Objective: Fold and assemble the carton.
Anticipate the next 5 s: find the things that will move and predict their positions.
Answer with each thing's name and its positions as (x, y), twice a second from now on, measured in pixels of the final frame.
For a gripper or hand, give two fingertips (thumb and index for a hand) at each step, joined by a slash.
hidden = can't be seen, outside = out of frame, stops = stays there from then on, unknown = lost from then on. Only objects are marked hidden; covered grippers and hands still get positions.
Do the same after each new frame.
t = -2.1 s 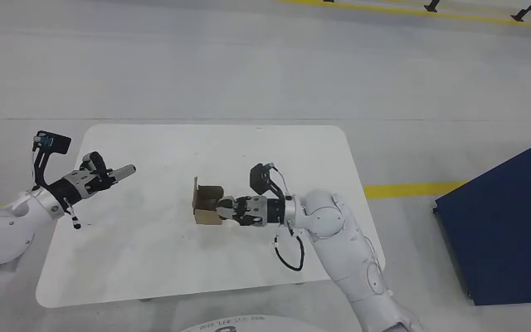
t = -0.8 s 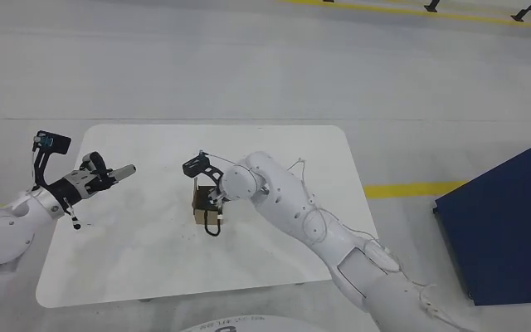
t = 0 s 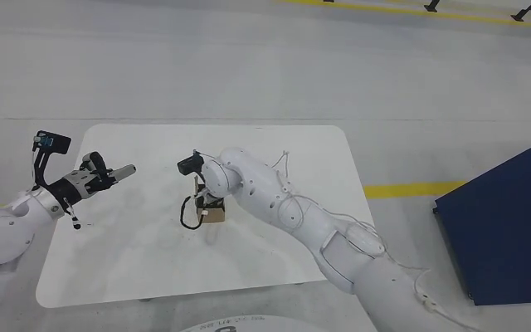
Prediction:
small brown cardboard carton: (210, 202) (211, 201) (210, 200) (208, 200) (205, 200) (206, 203) (206, 205) (200, 202) (193, 198) stops
robot's left gripper: (102, 159)/(137, 169) (102, 159)/(137, 169) (102, 159)/(137, 169) (102, 159)/(137, 169) (102, 159)/(137, 169) (102, 159)/(137, 169) (102, 159)/(137, 169) (102, 159)/(137, 169) (102, 159)/(137, 169) (102, 159)/(137, 170) (141, 175)/(184, 201)
robot's right gripper: (207, 203)/(208, 202) (209, 204)/(210, 204) (210, 207)/(211, 207) (210, 206)/(210, 205) (202, 203)/(202, 203) (205, 209)/(206, 209) (206, 211)/(207, 210) (202, 209)/(202, 208) (184, 190)/(184, 190) (207, 180)/(207, 180) (215, 180)/(215, 179)

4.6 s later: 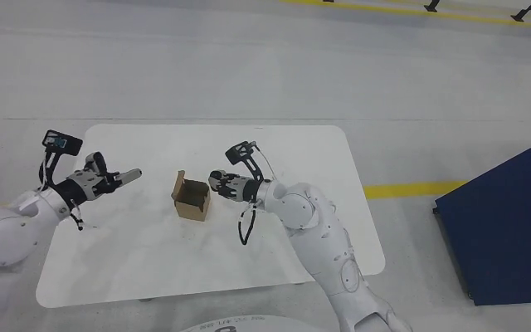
small brown cardboard carton: (192, 198) (193, 198) (193, 197) (193, 195) (211, 197) (210, 195) (208, 194) (208, 194) (209, 194) stops
robot's left gripper: (103, 159)/(143, 174) (146, 178)/(190, 203) (153, 170)/(194, 194) (183, 176)/(184, 177) (211, 180)/(211, 180) (209, 176)/(209, 176) (192, 155)/(218, 182) (158, 140)/(199, 170) (127, 178)/(169, 209) (147, 186)/(188, 211) (159, 184)/(200, 204)
robot's right gripper: (207, 180)/(207, 180) (218, 182)/(218, 181) (221, 184)/(221, 183) (221, 184)/(221, 183) (220, 184)/(220, 183) (225, 184)/(225, 184) (222, 184)/(222, 184) (218, 183)/(218, 183) (213, 187)/(213, 187) stops

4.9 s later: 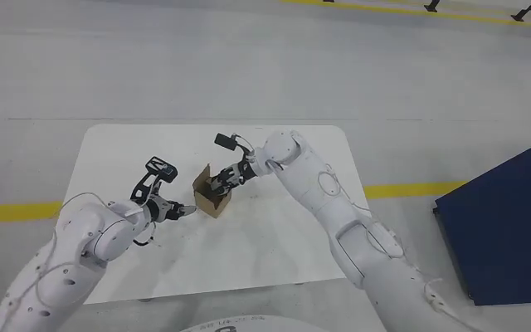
robot's left gripper: (157, 187)/(197, 211) (165, 181)/(205, 200) (163, 176)/(204, 194) (161, 174)/(202, 191) (166, 170)/(207, 186) (166, 169)/(208, 184) (167, 167)/(208, 182) (168, 167)/(209, 183) (164, 161)/(206, 177) (141, 154)/(186, 168) (158, 151)/(200, 165)
robot's right gripper: (210, 188)/(210, 188) (210, 194)/(210, 194) (225, 180)/(225, 181) (220, 182)/(220, 182) (220, 173)/(220, 173) (218, 185)/(219, 185) (220, 189)/(220, 189) (218, 188)/(218, 188) (217, 177)/(217, 177) (218, 187)/(219, 187) (215, 188)/(215, 188)

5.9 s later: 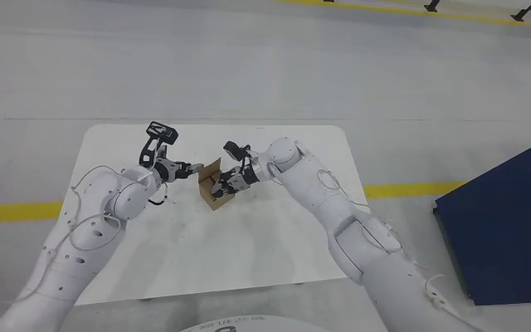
robot's left gripper: (164, 151)/(205, 168) (171, 155)/(210, 175) (175, 157)/(213, 179) (179, 161)/(215, 185) (174, 164)/(207, 193) (165, 152)/(202, 177) (163, 158)/(197, 179) (179, 184)/(185, 175) (193, 188)/(201, 174) (190, 194)/(195, 181) (192, 196)/(207, 183)
robot's right gripper: (210, 192)/(210, 192) (212, 188)/(212, 188) (219, 205)/(219, 206) (229, 210)/(230, 210) (230, 198)/(230, 198) (229, 189)/(235, 195) (226, 178)/(244, 200) (234, 178)/(243, 198) (230, 183)/(240, 201) stops

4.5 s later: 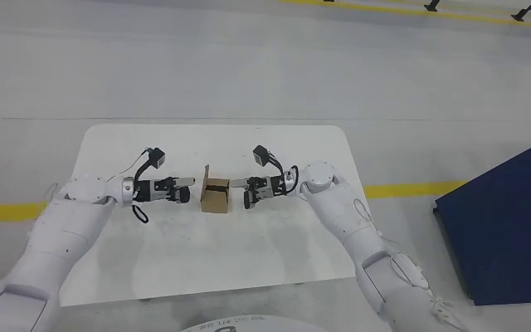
robot's left gripper: (190, 194)/(195, 181) (192, 196)/(207, 183) (199, 193)/(215, 182) (203, 193)/(220, 184) (201, 181)/(216, 171) (206, 172)/(225, 166) (203, 175)/(221, 171) (209, 175)/(215, 174) (203, 178)/(203, 178) (196, 179)/(208, 176) (176, 179)/(194, 172)
robot's right gripper: (230, 183)/(240, 201) (230, 183)/(240, 201) (229, 183)/(239, 201) (227, 181)/(233, 200) (227, 180)/(234, 200) (225, 179)/(236, 199) (221, 183)/(232, 197) stops

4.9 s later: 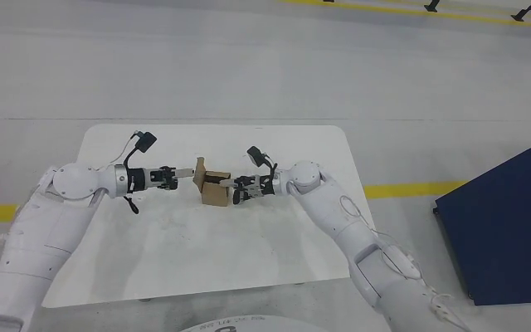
robot's left gripper: (182, 178)/(193, 173) (192, 174)/(201, 170) (200, 172)/(200, 172) (198, 177)/(206, 173) (176, 189)/(196, 174) (187, 190)/(213, 178) (187, 190)/(214, 179) (190, 191)/(213, 180) (193, 190)/(213, 181) (196, 189)/(214, 181) (197, 188)/(215, 181)
robot's right gripper: (220, 182)/(233, 197) (221, 181)/(234, 197) (221, 182)/(234, 198) (221, 182)/(234, 198) (224, 182)/(234, 196) (224, 177)/(234, 192) (221, 183)/(231, 193) (225, 178)/(233, 192) (236, 171)/(241, 186) (241, 178)/(245, 190) (235, 181)/(241, 192)

